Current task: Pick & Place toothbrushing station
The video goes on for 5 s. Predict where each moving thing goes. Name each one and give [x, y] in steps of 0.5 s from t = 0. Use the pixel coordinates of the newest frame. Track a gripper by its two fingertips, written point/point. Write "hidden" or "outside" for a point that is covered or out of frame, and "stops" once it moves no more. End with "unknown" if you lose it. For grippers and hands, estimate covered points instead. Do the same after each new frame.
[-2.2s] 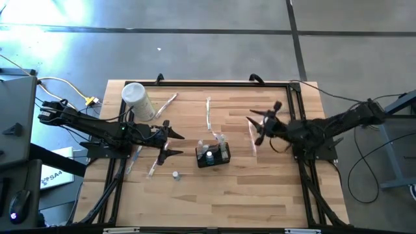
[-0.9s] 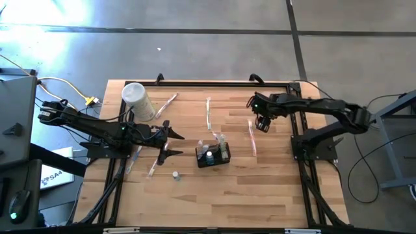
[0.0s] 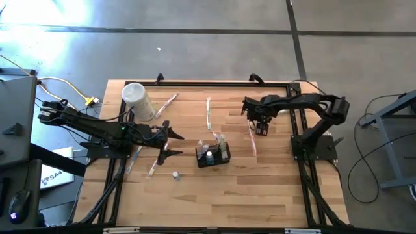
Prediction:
green wrapped toothbrush: [272, 116] [271, 116] [273, 125] hidden [261, 158] [244, 181] [225, 188] [216, 186] [212, 179] stops
robot's left gripper: [184, 139]/[183, 152] [184, 140]/[183, 153] [184, 136]/[183, 149] [184, 136]/[184, 149] [186, 144]/[182, 158] [177, 172]/[176, 183] [195, 184]/[196, 188] [196, 195]/[200, 194] [205, 187]/[208, 186] [212, 194]/[214, 192] [212, 194]/[212, 194]
robot's right gripper: [262, 125]/[264, 118] [262, 128]/[263, 122] [263, 125]/[264, 124] [258, 120]/[258, 120] [247, 146]/[247, 145] [239, 182]/[239, 181] [230, 188]/[229, 187] [223, 180]/[222, 180] [217, 174]/[216, 173] [215, 175]/[215, 174] [214, 176]/[214, 175]

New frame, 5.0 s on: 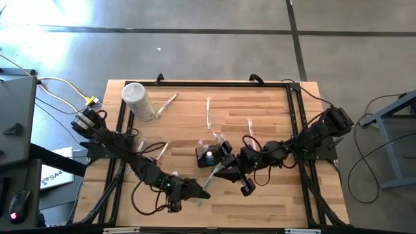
green wrapped toothbrush: [211, 181] [210, 182] [199, 171] [191, 162] [194, 157] [200, 152] [201, 148] [201, 146] stops
robot's left gripper: [212, 194]/[212, 194] [209, 194]/[209, 194] [202, 178]/[202, 178] [199, 164]/[199, 165] [201, 156]/[201, 156] [207, 150]/[207, 150] [208, 149]/[208, 149] [205, 147]/[205, 147] [204, 147]/[204, 147] [204, 145]/[205, 149] [204, 142]/[206, 152]
robot's right gripper: [214, 176]/[214, 175] [217, 184]/[211, 169] [228, 165]/[234, 147] [234, 174]/[239, 158] [234, 176]/[239, 160] [234, 178]/[238, 162] [233, 184]/[236, 167] [233, 187]/[235, 170] stops

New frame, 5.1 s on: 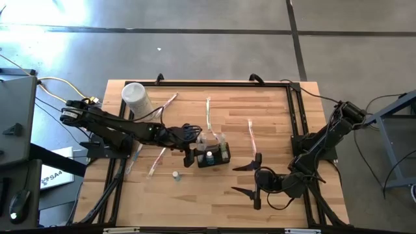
robot's left gripper: [204, 142]/[205, 152] [202, 146]/[202, 157] [201, 147]/[200, 158] [200, 147]/[197, 158] [192, 145]/[190, 156] [169, 135]/[170, 146] [155, 142]/[159, 152] [140, 143]/[145, 152] [137, 151]/[142, 159] stops

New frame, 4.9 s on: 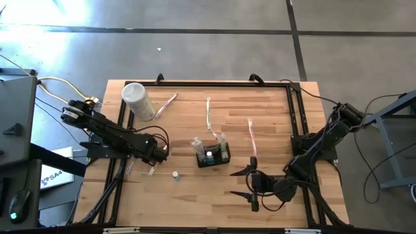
blue wrapped toothbrush: [135, 157] [135, 157] [135, 157] [136, 157] [140, 158] [150, 161] [154, 163] [153, 165] [152, 167] hidden [159, 162]
pink wrapped toothbrush: [159, 159] [159, 159] [159, 159] [159, 159] [160, 159] [170, 159] stops
robot's left gripper: [135, 151]/[142, 155] [132, 154]/[139, 159] [133, 152]/[140, 157] [133, 153]/[140, 159] [149, 160]/[155, 166] [156, 157]/[161, 163] [150, 151]/[156, 157] [152, 158]/[157, 164] [153, 161]/[155, 163] [148, 154]/[148, 155] [152, 152]/[153, 152]

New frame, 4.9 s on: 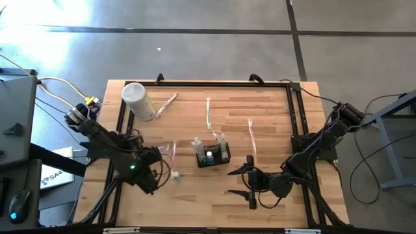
blue wrapped toothbrush: [156, 158] [171, 179] [189, 198] [199, 203] [204, 198] [209, 193] [211, 190] [211, 189] [211, 187] [214, 181] [222, 172]
robot's left gripper: [150, 150]/[151, 151] [171, 172]/[171, 172] [192, 203]/[192, 202] [205, 202]/[204, 202] [211, 195]/[211, 195] [213, 193]/[213, 193] [214, 193]/[213, 192] [213, 192]/[213, 192] [214, 194]/[212, 193] [214, 195]/[209, 193] [198, 174]/[195, 181]
robot's right gripper: [228, 190]/[228, 175] [228, 190]/[228, 176] [219, 181]/[221, 169] [208, 188]/[207, 176] [208, 192]/[206, 179] [206, 186]/[205, 174] [205, 185]/[204, 174] [204, 183]/[203, 177] [204, 183]/[204, 183] [205, 181]/[205, 181] [227, 175]/[227, 175]

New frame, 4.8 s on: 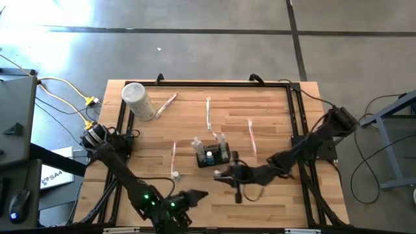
blue wrapped toothbrush: [220, 176] [225, 167] [228, 158] [224, 149] stops
robot's left gripper: [209, 192]/[204, 193] [183, 157]/[179, 166] [175, 140]/[175, 150] stops
robot's right gripper: [214, 179]/[214, 178] [233, 170]/[233, 170] [222, 155]/[222, 155] [218, 145]/[219, 145] [217, 147]/[218, 147] [219, 147]/[219, 147] [219, 149]/[220, 148] [216, 154]/[221, 147] [228, 152]/[232, 144] [250, 133]/[256, 128] [248, 131]/[255, 128]

